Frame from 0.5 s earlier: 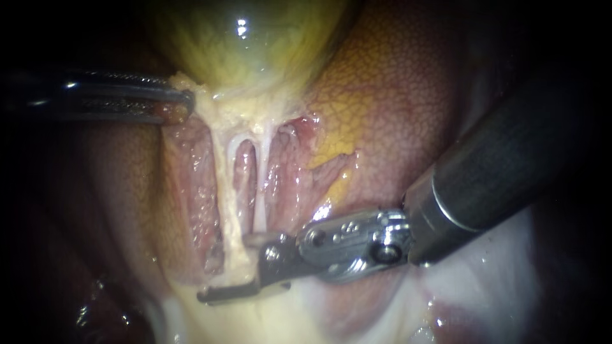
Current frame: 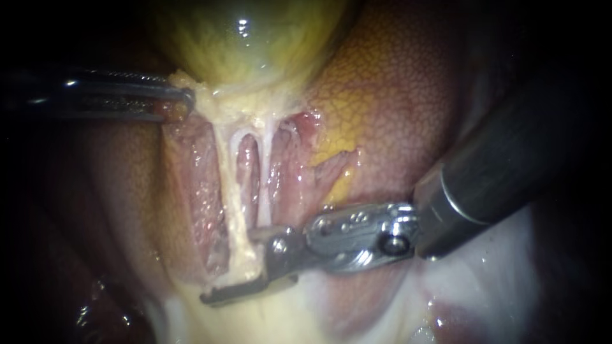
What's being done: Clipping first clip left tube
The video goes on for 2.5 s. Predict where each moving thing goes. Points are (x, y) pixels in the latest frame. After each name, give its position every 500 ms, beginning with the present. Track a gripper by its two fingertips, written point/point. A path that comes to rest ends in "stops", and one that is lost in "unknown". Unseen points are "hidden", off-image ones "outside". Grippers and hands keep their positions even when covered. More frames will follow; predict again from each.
white surgical clip: (243, 277) (264, 259) (258, 258) (248, 262) (242, 268) (238, 270)
thick cream-colored tube: (232, 203) (247, 196) (245, 195) (242, 197) (239, 199) (238, 200)
right gripper: (203, 300)/(209, 281) (232, 292)/(222, 270) (241, 301)/(215, 255) (234, 311)/(202, 256) (219, 308)/(198, 269) (207, 299)/(196, 280)

